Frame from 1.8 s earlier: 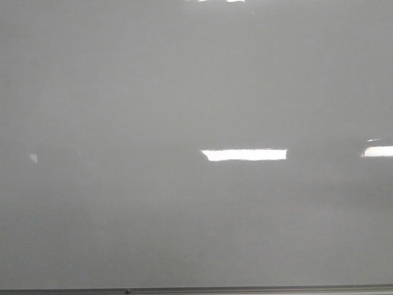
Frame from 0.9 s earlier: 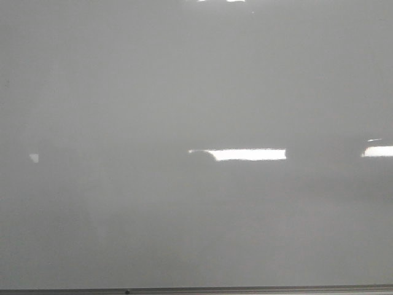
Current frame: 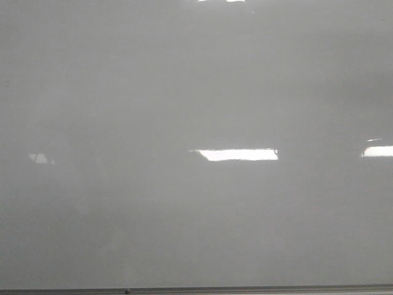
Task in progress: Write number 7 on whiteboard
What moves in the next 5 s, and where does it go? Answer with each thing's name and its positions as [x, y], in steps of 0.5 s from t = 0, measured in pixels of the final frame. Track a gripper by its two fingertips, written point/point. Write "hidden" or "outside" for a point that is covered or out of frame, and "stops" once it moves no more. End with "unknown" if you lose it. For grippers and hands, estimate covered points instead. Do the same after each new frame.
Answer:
black-capped whiteboard marker with red attachment: hidden hidden hidden hidden hidden [0, 60] hidden hidden [92, 51] [159, 89] [170, 93]
left gripper: outside outside outside outside outside outside outside outside [71, 95]/[66, 77] [124, 145]/[120, 122] [127, 146]/[126, 117]
right gripper: outside outside outside outside outside outside outside outside outside [355, 113]/[350, 65] [324, 108]/[318, 66]

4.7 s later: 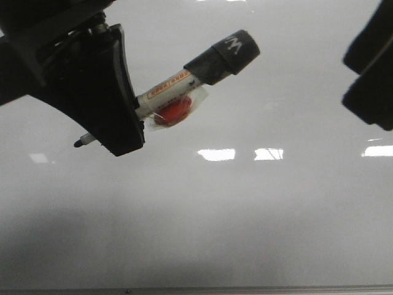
black-capped whiteboard marker with red attachment: [168, 93] [171, 93] [174, 93] [185, 84] [225, 37] [242, 16] [259, 23] [274, 46] [261, 60] [257, 60] [257, 60]
left gripper: [131, 149]/[127, 125] [125, 144]/[126, 112] [120, 139]/[125, 98] [115, 135]/[124, 87] outside outside outside outside outside [83, 49]/[93, 9] [190, 112]/[184, 77]
right gripper: [355, 113]/[350, 65] [305, 105]/[297, 66] [255, 97]/[244, 67] [222, 82]/[209, 60] [257, 37]/[249, 23] [263, 18]/[257, 8] [272, 26]/[267, 15] [290, 48]/[284, 37] [282, 63]/[275, 49] [320, 59]/[289, 33] [322, 59]/[290, 31]

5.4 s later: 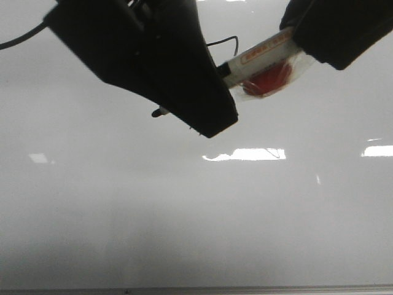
black-capped whiteboard marker with red attachment: [257, 60] [253, 63] [38, 14] hidden hidden hidden hidden hidden hidden hidden hidden
left gripper: [223, 128]/[215, 101] [213, 127]/[206, 103] [13, 56]/[8, 38] outside outside outside outside outside outside outside outside
right gripper: [322, 58]/[290, 31] [330, 65]/[289, 30] outside outside outside outside outside outside outside outside outside

